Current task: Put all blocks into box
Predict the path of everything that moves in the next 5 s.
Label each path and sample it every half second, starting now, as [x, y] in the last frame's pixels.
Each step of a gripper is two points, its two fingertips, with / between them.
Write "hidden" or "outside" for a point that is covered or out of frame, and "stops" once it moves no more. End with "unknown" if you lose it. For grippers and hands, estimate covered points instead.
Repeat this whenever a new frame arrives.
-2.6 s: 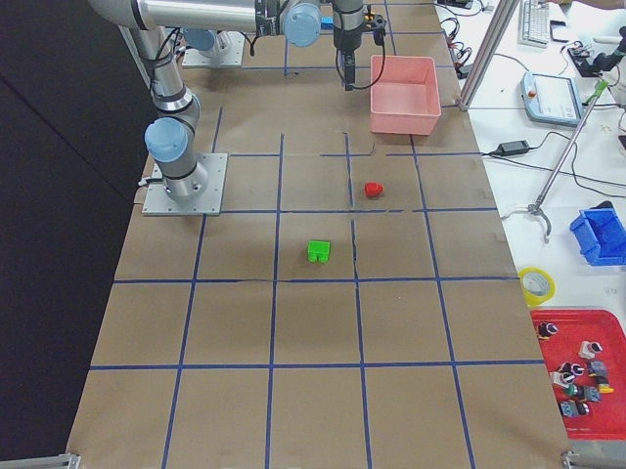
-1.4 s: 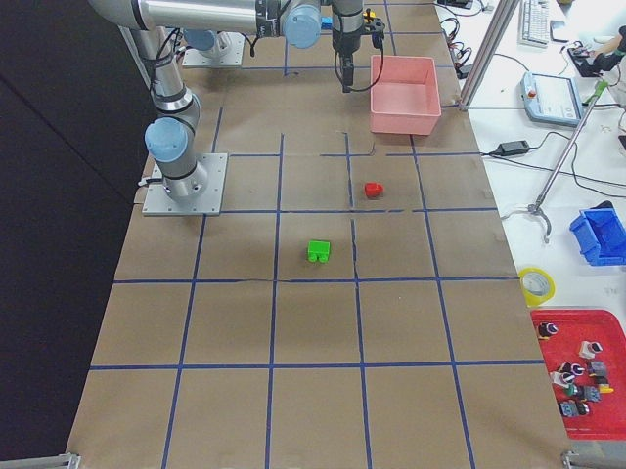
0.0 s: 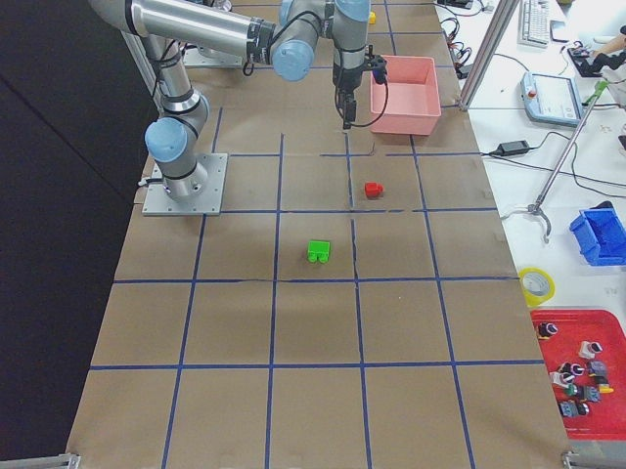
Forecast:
blue block: hidden [328, 22] [328, 22] [328, 22] [328, 22] [328, 22] [328, 22] [328, 22] [332, 19] [342, 9] [354, 0]
robot's left gripper: outside outside outside/[328, 5] [333, 5]/[332, 15] [336, 14]/[335, 23] [335, 18]/[333, 27] [333, 20]/[332, 29] [330, 24]/[329, 31] [332, 24]/[332, 25] [340, 12]/[340, 12] [354, 2]/[354, 2]
robot's right gripper: [342, 109]/[346, 129] [339, 139]/[347, 161] [325, 170]/[331, 196] [322, 191]/[327, 219] [327, 220]/[331, 248] [327, 239]/[329, 266] [324, 236]/[323, 263] [324, 236]/[322, 262] [324, 239]/[322, 265] stops

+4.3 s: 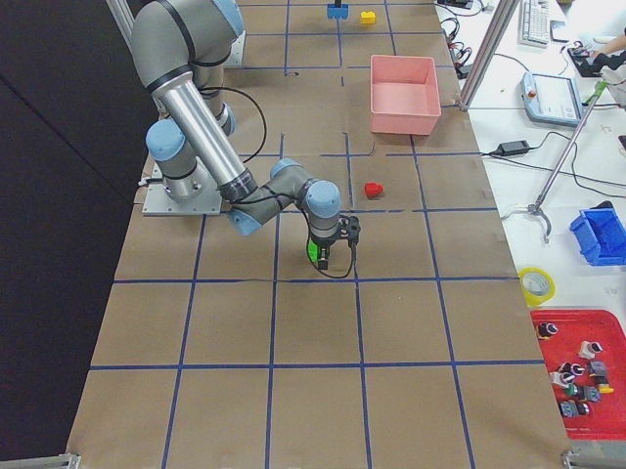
green block: [319, 251] [319, 251] [319, 251] [319, 251] [333, 238] [361, 213] [388, 188] [398, 137] [403, 80] [400, 91] [396, 101]
blue block: [337, 12] [350, 3] [362, 10] [374, 27] hidden hidden hidden hidden [384, 91] hidden hidden
robot's left gripper: [338, 15]/[338, 16] [346, 6]/[345, 7] outside [379, 19]/[379, 19] [382, 55]/[383, 56] [387, 65]/[388, 67] [390, 52]/[395, 62] [390, 16]/[394, 28] outside outside outside
robot's right gripper: [324, 241]/[323, 267] [321, 240]/[320, 266] [320, 241]/[319, 265] [320, 246]/[319, 263] [327, 244]/[327, 262] [359, 231]/[362, 249] [391, 190]/[398, 206] [404, 126]/[412, 142] [404, 71]/[411, 87] [406, 58]/[413, 73] [402, 57]/[414, 78]

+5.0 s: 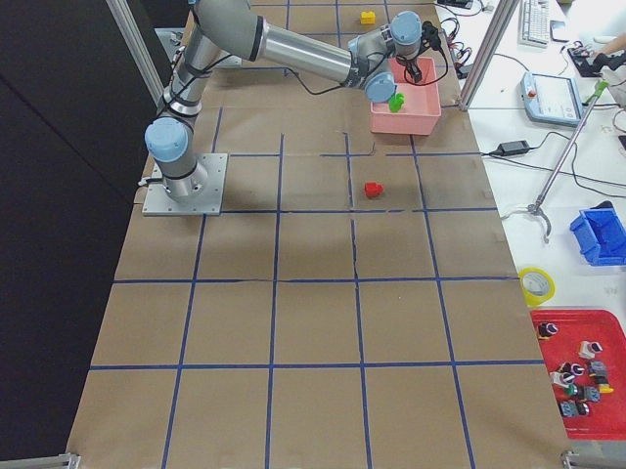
red block: [373, 190] [373, 190] [373, 190] [373, 190] [373, 190] [373, 190] [373, 190] [374, 190] [377, 186] [381, 182] [385, 177]
yellow block: [368, 18] [368, 18] [368, 18] [368, 18] [367, 18] [367, 18] [368, 13] [370, 3] [376, 15] [383, 36] [391, 57]
robot's left gripper: outside [372, 1]/[372, 10] [369, 9]/[371, 18] [368, 14]/[370, 23] [368, 15]/[370, 23] [368, 17]/[369, 22] [367, 15]/[368, 21] [369, 1]/[370, 6] [382, 2]/[385, 8] [385, 30]/[390, 38] [390, 53]/[396, 61]
robot's right gripper: [402, 56]/[414, 78] [398, 61]/[408, 83] [383, 96]/[391, 117] [379, 130]/[385, 148] [374, 158]/[376, 177] [365, 168]/[365, 187] [364, 174]/[367, 192] [365, 178]/[368, 196] [365, 181]/[368, 197] [366, 186]/[368, 193] [375, 177]/[376, 184]

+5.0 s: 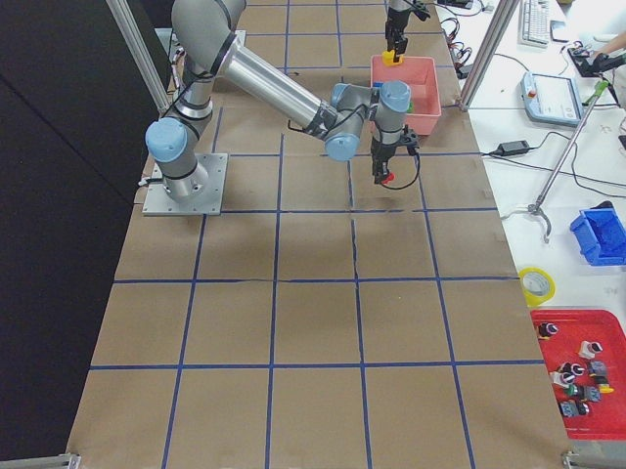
red block: [385, 177] [397, 134] [401, 88] [404, 74] [410, 84] [415, 93] stops
yellow block: [391, 58] hidden [399, 87] stops
robot's left gripper: [391, 54]/[396, 62] [397, 60]/[406, 71] [390, 28]/[397, 40] outside/[364, 1] outside outside outside outside outside outside outside
robot's right gripper: [375, 176]/[377, 183] [388, 136]/[389, 144] [389, 87]/[390, 95] [395, 53]/[397, 62] [396, 47]/[399, 60] [392, 41]/[396, 65] [374, 50]/[379, 72] [347, 46]/[354, 67] [318, 42]/[323, 62] [308, 59]/[311, 79] [305, 65]/[308, 85]

